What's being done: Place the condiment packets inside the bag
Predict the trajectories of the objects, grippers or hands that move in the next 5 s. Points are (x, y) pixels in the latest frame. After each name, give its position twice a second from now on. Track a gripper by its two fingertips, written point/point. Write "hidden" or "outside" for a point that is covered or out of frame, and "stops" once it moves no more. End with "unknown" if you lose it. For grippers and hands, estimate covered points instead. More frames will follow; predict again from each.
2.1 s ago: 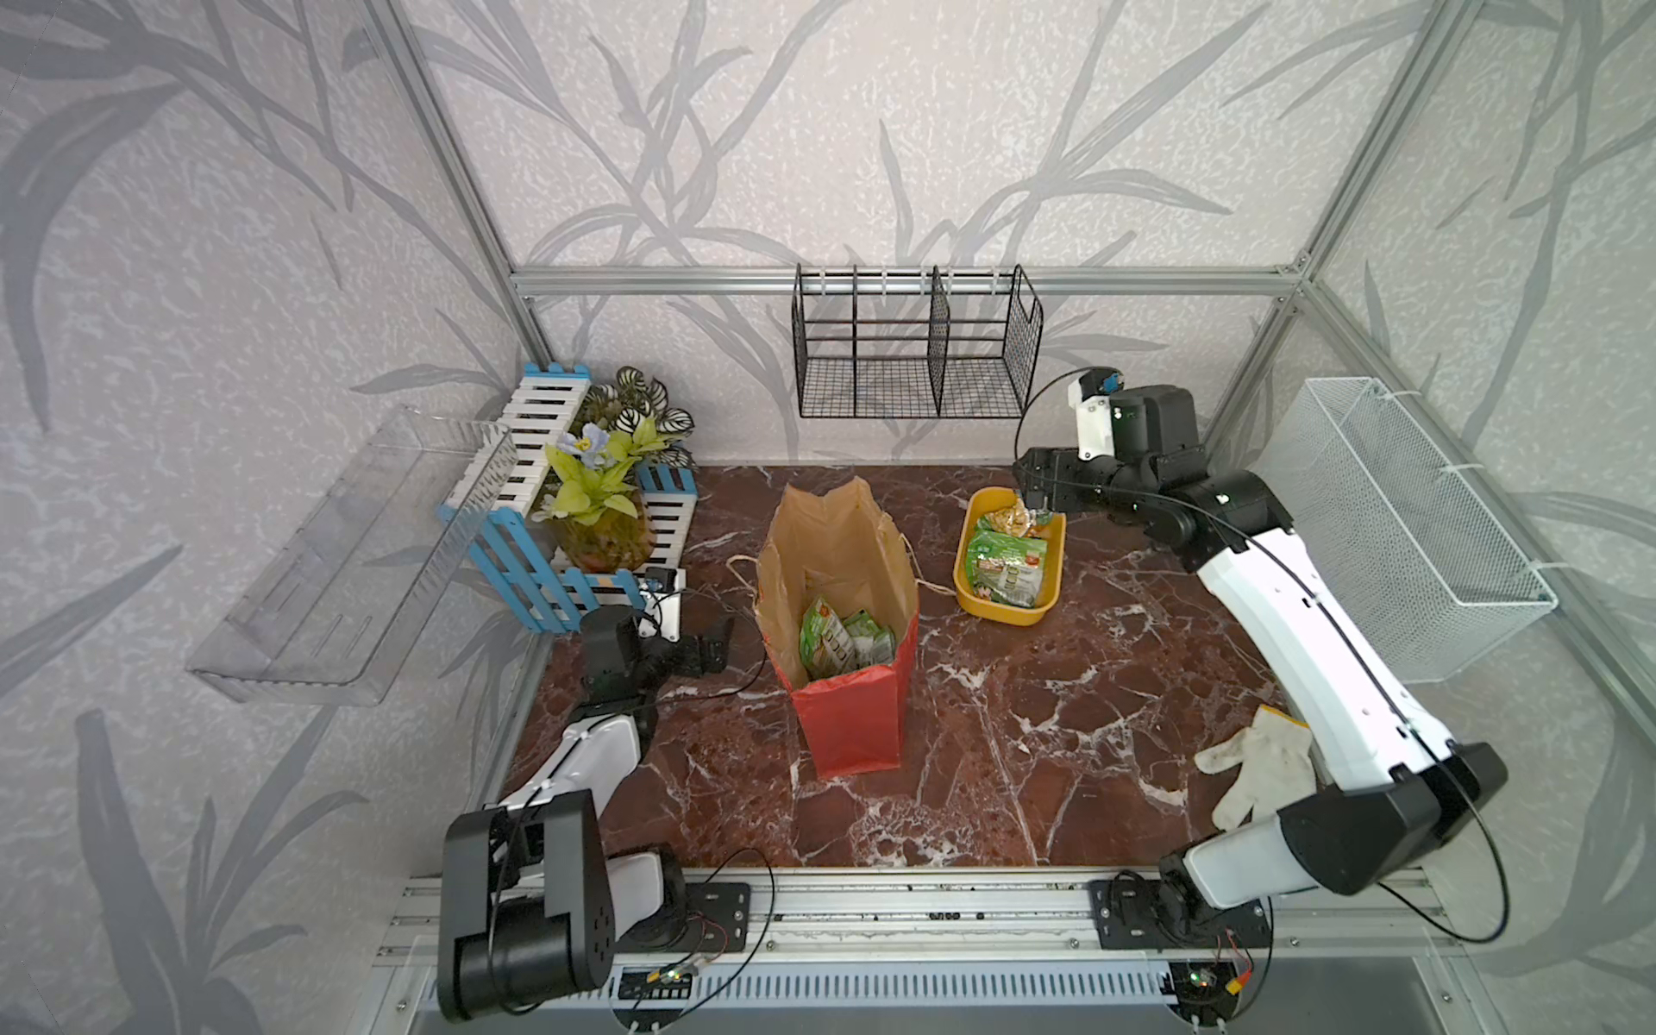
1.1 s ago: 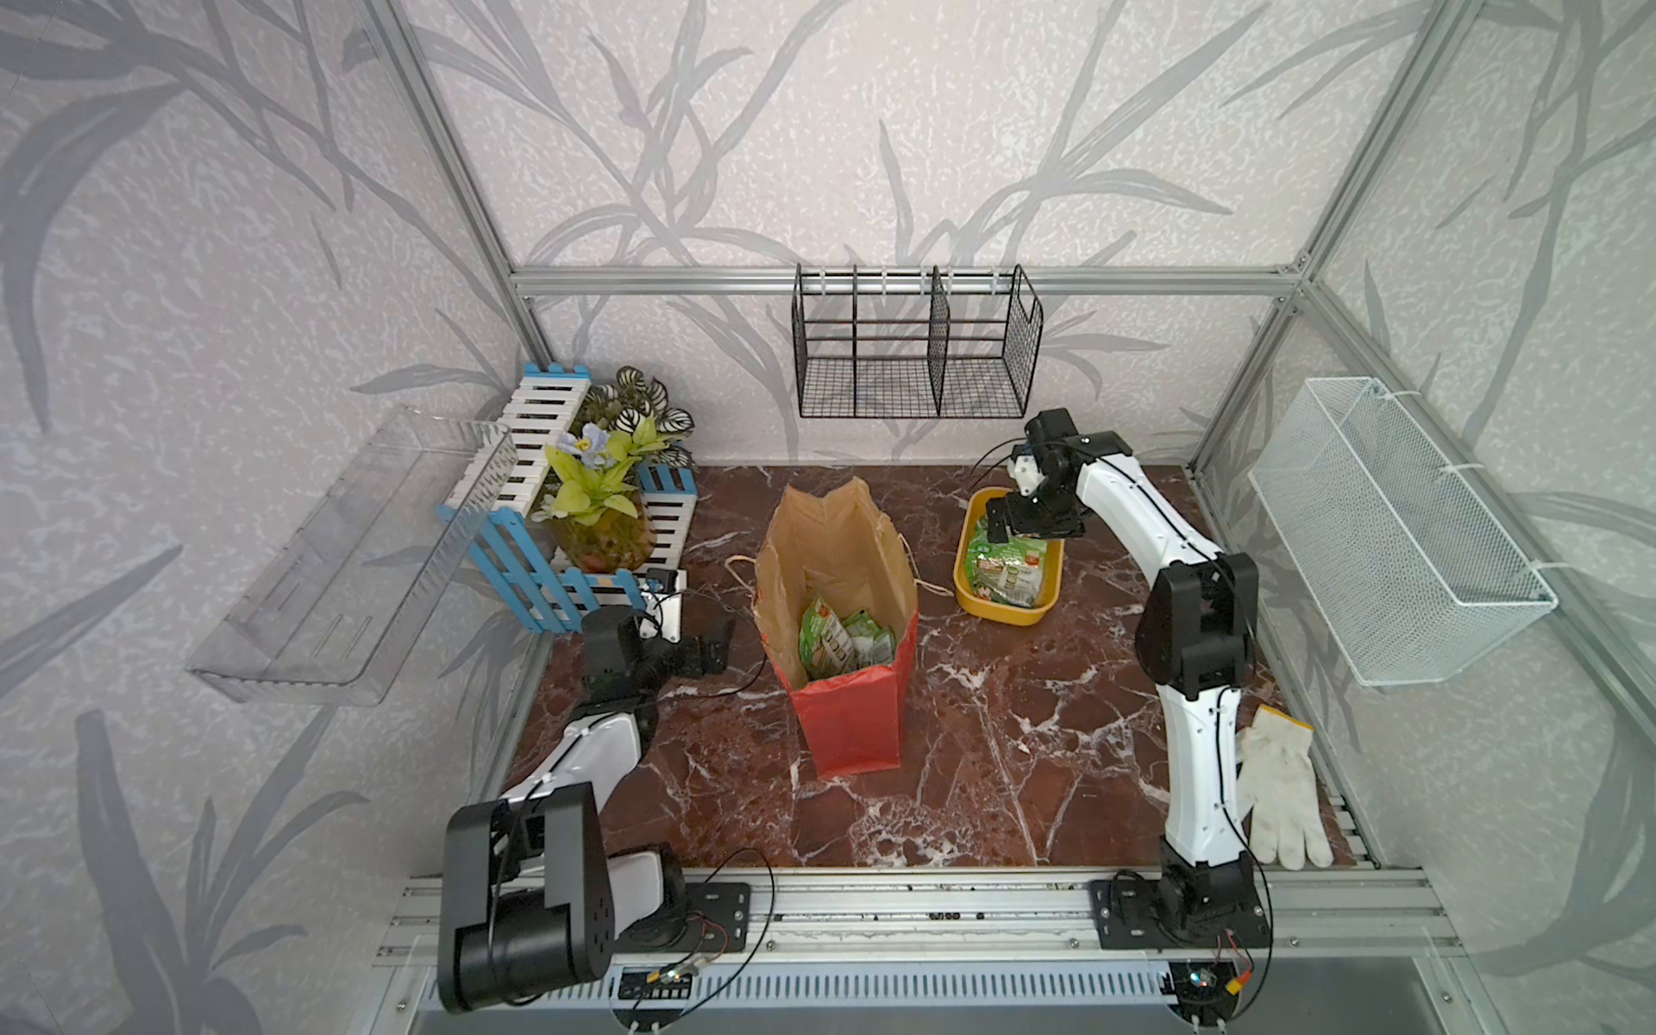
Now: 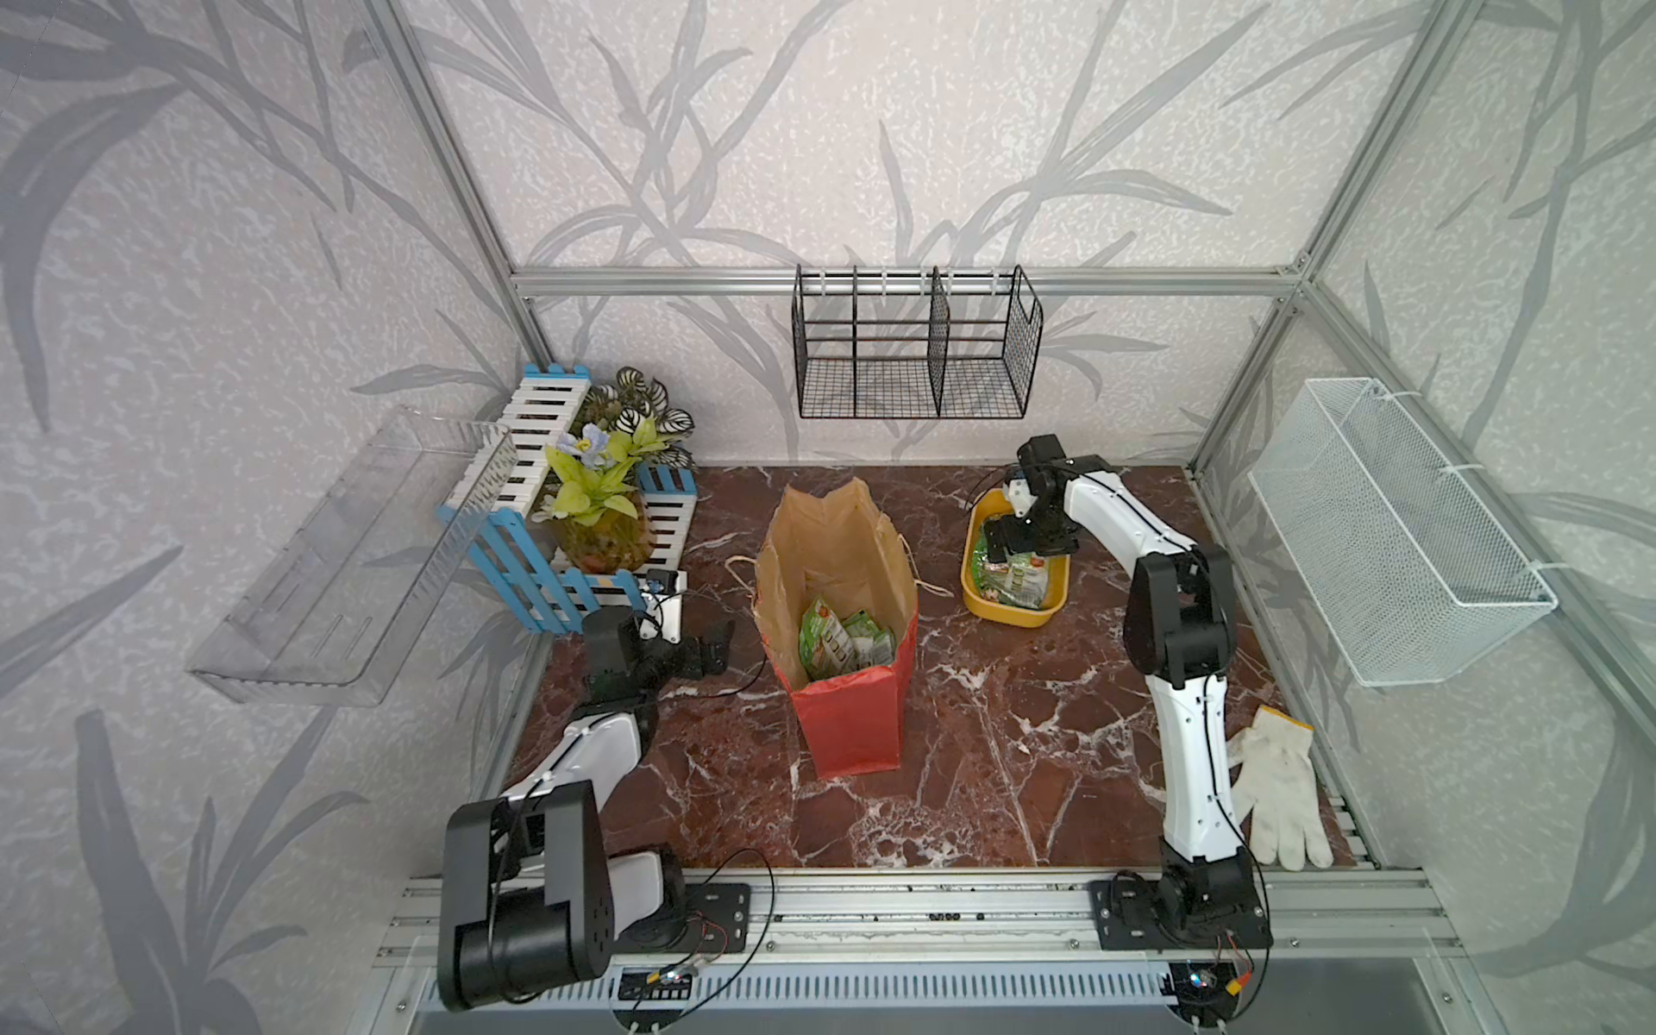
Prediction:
green and orange condiment packet: (1009, 536) (1012, 536) (1012, 533) (1012, 533) (1014, 531) (1016, 530) (1020, 528) (1027, 520) (985, 509) (864, 543) (832, 580)
robot's right gripper: (988, 555)/(1039, 549) (992, 553)/(1045, 549) (988, 561)/(1028, 572) (996, 567)/(996, 567) (1004, 505)/(1039, 520) (1011, 505)/(1053, 525) (1021, 504)/(1038, 513) (1047, 507)/(1053, 511) (1000, 491)/(1007, 492) (842, 515)/(852, 510) (824, 531)/(839, 517)

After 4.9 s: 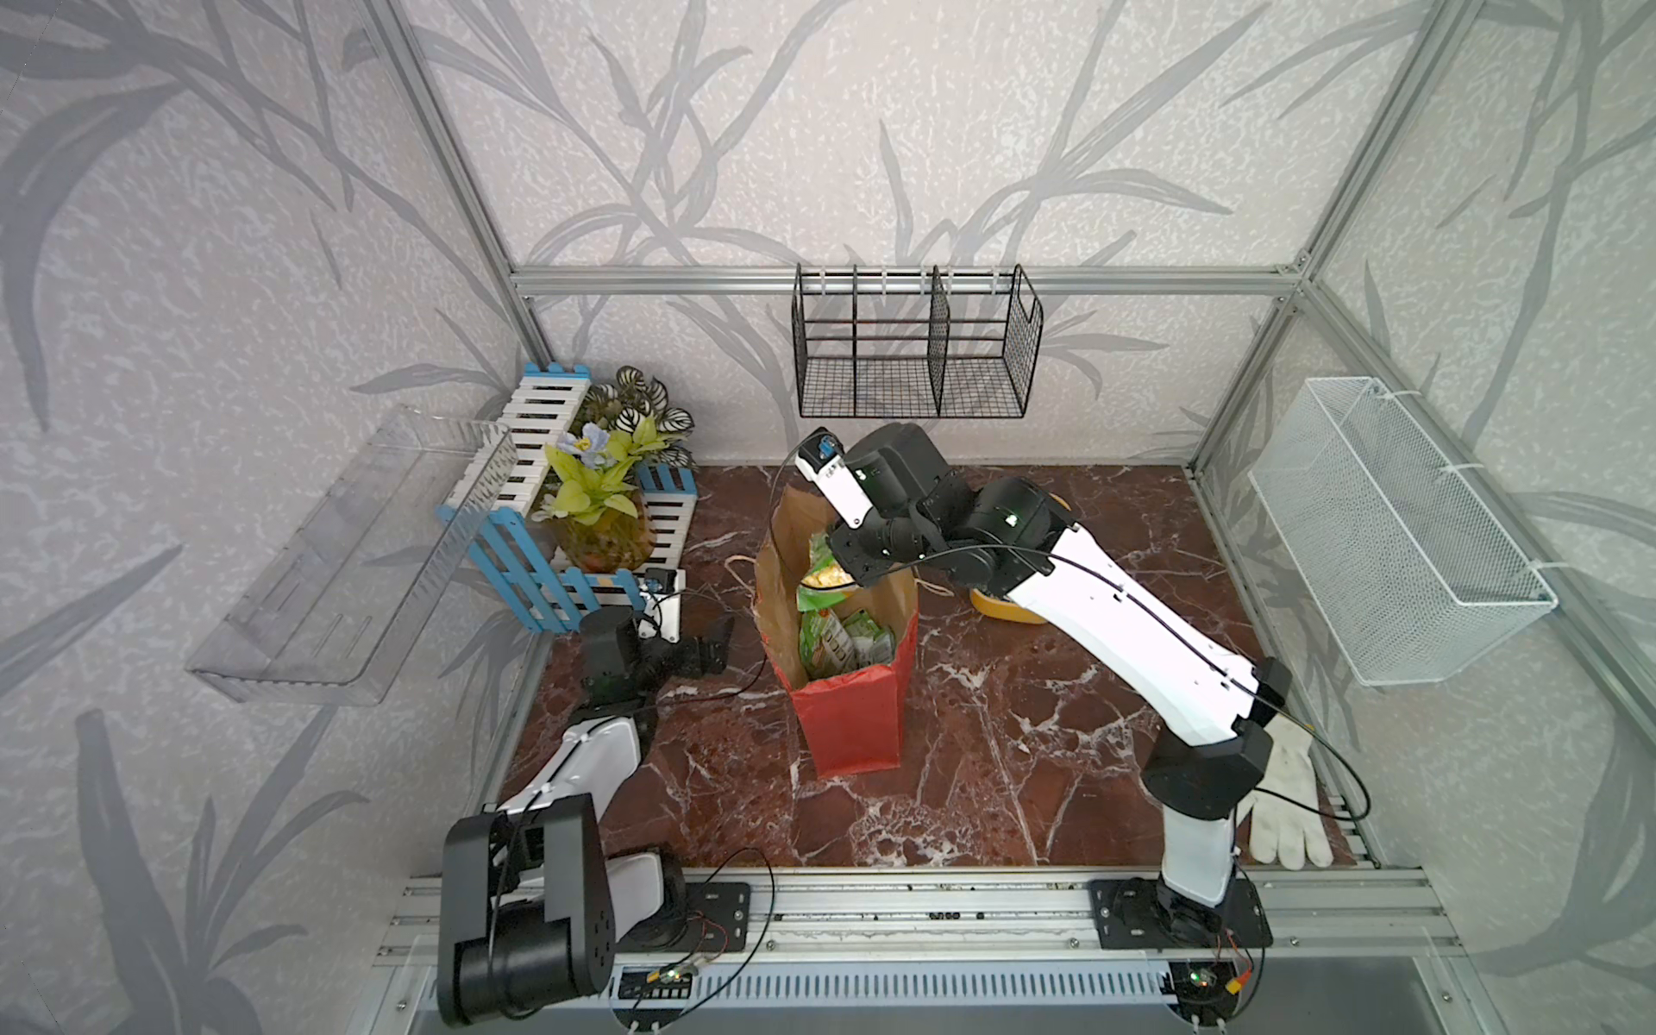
green and orange condiment packet: (828, 574) (856, 617) (867, 634) stops
green and silver condiment packet: hidden (1014, 574) (1014, 574) (1014, 574) (1014, 574) (1014, 574) (1013, 580) (1013, 584) (1014, 579) (1025, 555) (1018, 526)
robot's right gripper: (826, 530)/(839, 518) (859, 541)/(906, 500) (990, 526)/(1038, 508) (991, 537)/(1029, 530) (979, 531)/(1011, 522) (981, 551)/(1014, 541) (994, 568)/(1018, 561) (1002, 565)/(1018, 561) (1013, 564)/(1017, 563) (1030, 527)/(1030, 527) (1059, 494)/(1059, 494)

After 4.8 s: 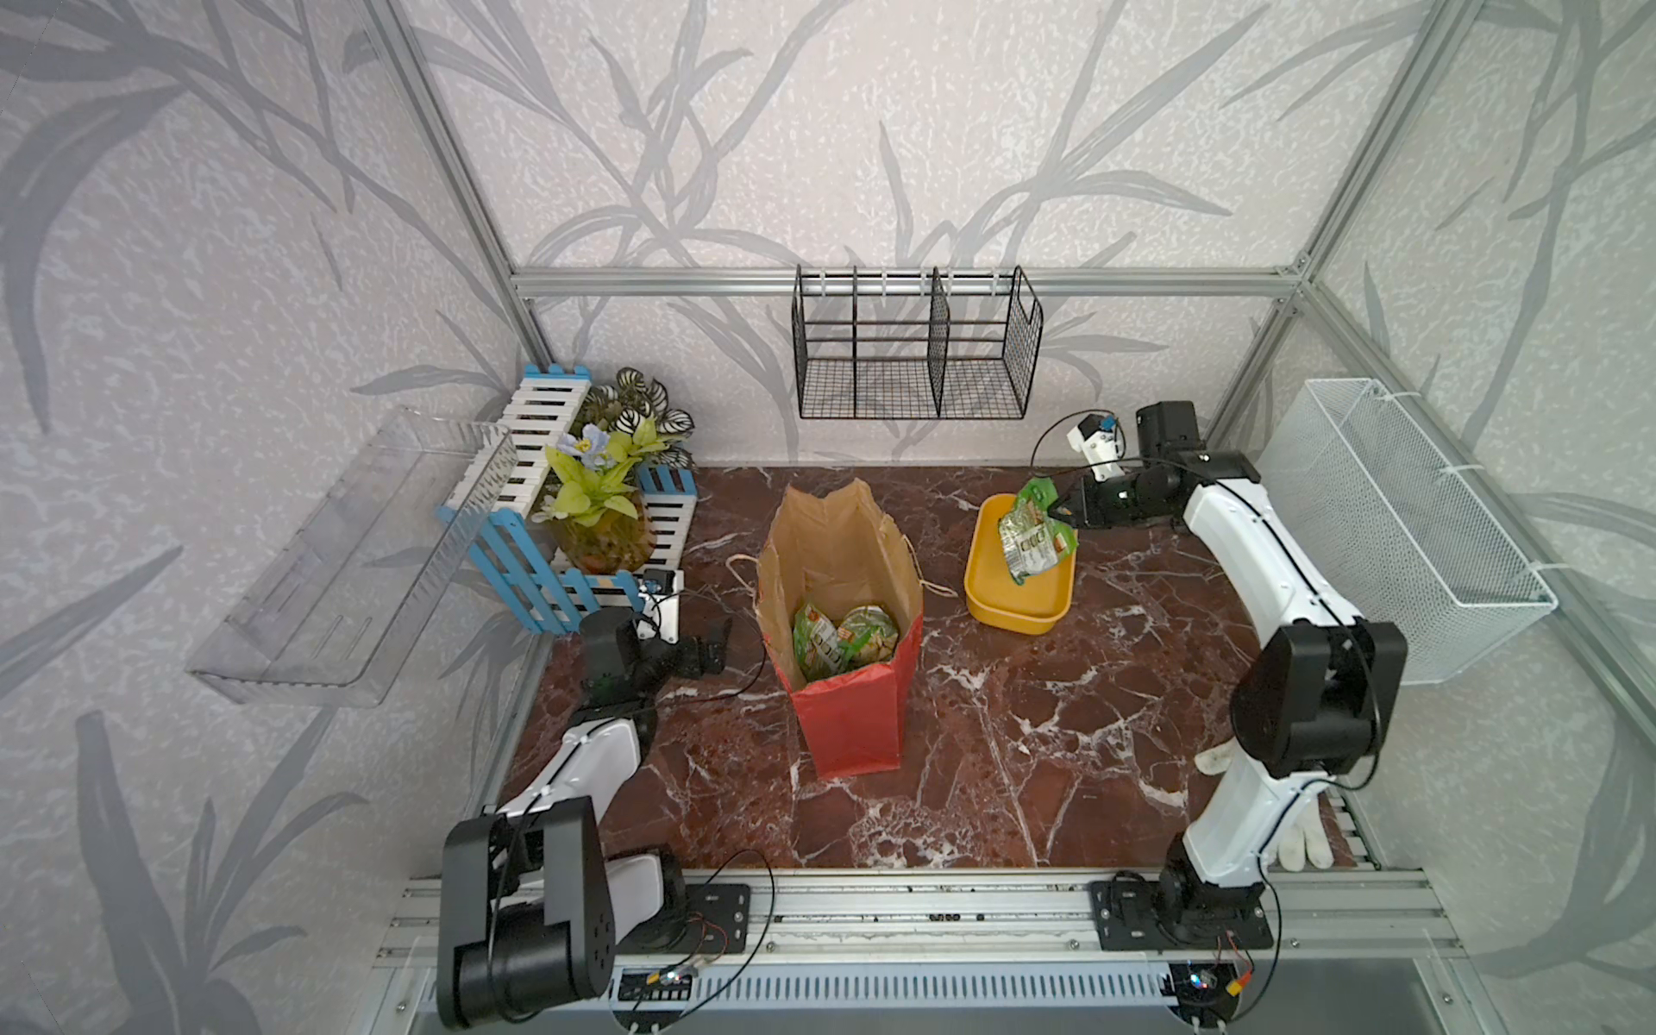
green and silver condiment packet: (1035, 530) (992, 518) (946, 510) (866, 545) (847, 584) (810, 642) stops
robot's right gripper: (1045, 510)/(1045, 510) (1069, 471)/(1069, 471) (955, 499)/(955, 499) (875, 533)/(875, 533) (849, 543)/(886, 528) (987, 541)/(1054, 529) (1097, 601)/(1167, 611) (1096, 613)/(1162, 620) (1096, 598)/(1158, 604) stops

